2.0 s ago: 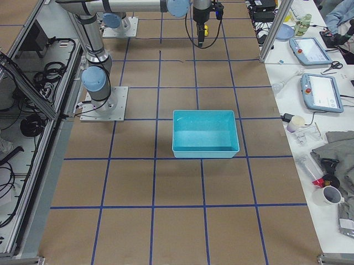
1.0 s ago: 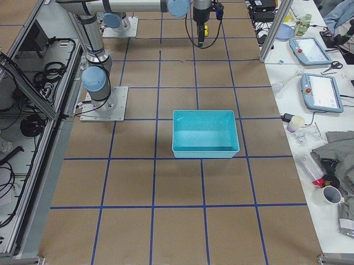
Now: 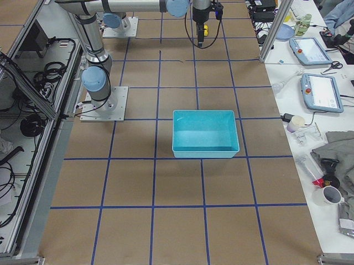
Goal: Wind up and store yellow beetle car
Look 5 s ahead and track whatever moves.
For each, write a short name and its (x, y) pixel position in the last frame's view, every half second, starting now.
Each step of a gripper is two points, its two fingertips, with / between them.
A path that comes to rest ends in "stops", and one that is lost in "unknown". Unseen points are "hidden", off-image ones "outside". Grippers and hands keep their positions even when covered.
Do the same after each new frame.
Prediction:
robot's left gripper: outside outside outside outside outside outside outside outside outside/(203, 4) (199, 8)/(208, 13) (199, 15)/(210, 19)

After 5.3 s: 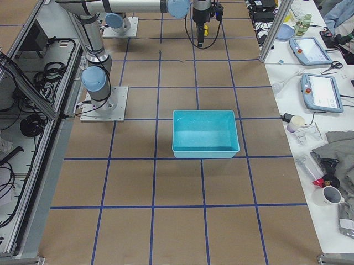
robot's left gripper: (198, 18)/(209, 22) (198, 23)/(209, 25) (200, 26)/(211, 28) (200, 29)/(211, 31) (201, 29)/(212, 29) (201, 29)/(211, 30) (203, 31)/(209, 31) stops

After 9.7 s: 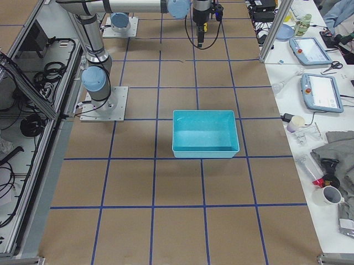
yellow beetle toy car: (204, 27) (203, 42) (203, 57) (202, 66) (202, 67) (202, 68) (202, 68) (202, 68) (203, 68) (205, 68) (207, 67)
robot's left gripper: (201, 19)/(212, 18) (201, 15)/(212, 14) (201, 10)/(212, 10) (201, 5)/(212, 8) outside/(206, 3) outside outside outside outside stops
robot's right gripper: (199, 36)/(200, 47) (199, 36)/(200, 47) (199, 36)/(200, 47) (199, 36)/(200, 47) (199, 36)/(200, 47) (203, 44)/(203, 54) (210, 49)/(213, 59) (202, 47)/(212, 54) (198, 59)/(211, 59) (199, 66)/(211, 65) (202, 68)/(208, 67)

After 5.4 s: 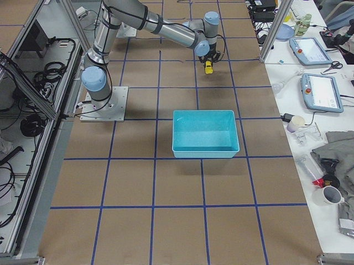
yellow beetle toy car: (209, 67) (214, 83) (220, 100) (223, 115) (216, 122) (209, 129) (202, 135) stops
robot's right gripper: (207, 67)/(213, 66) (217, 76)/(224, 75) (222, 97)/(229, 96) (215, 122)/(223, 121) (204, 132)/(212, 131) (202, 128)/(217, 127) (211, 101)/(229, 103) (205, 66)/(220, 73) (201, 40)/(209, 49) (198, 31)/(203, 41) (199, 29)/(202, 40)

